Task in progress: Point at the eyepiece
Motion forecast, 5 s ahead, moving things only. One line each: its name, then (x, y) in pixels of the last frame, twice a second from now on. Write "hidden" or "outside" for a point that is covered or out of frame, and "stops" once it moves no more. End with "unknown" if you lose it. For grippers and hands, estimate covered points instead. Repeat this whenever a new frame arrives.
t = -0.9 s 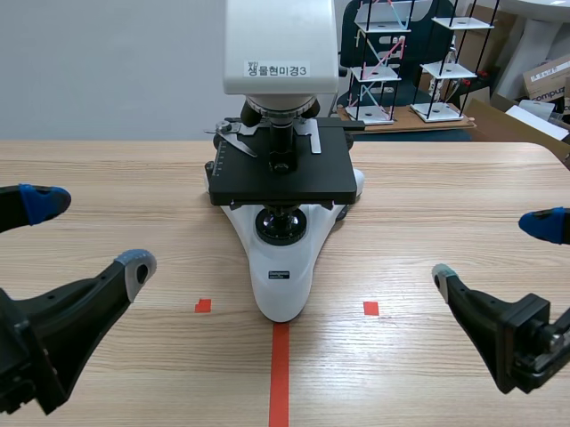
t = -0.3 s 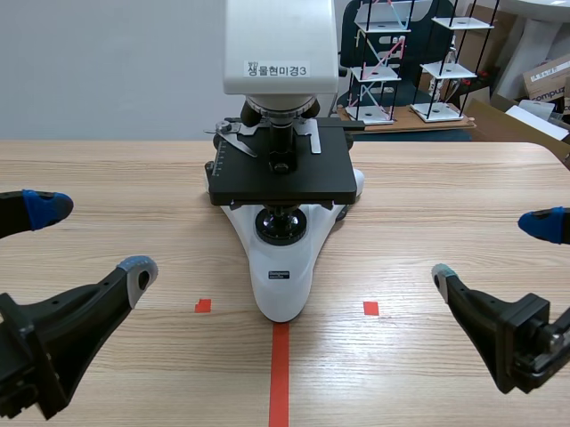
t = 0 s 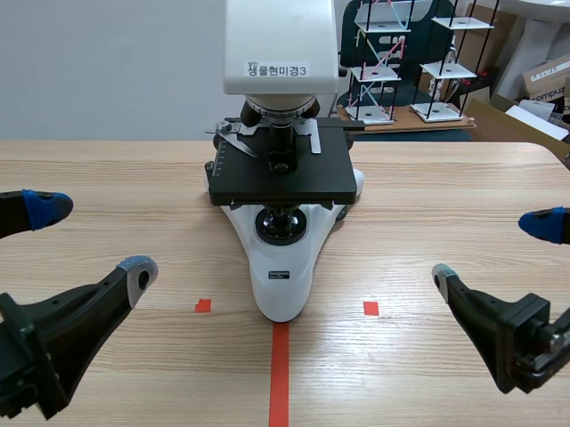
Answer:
robot's right gripper: (482, 245) (482, 245) (482, 245) (482, 245) (482, 245) (482, 245) (482, 245) (482, 246) (482, 247) (495, 217) outside

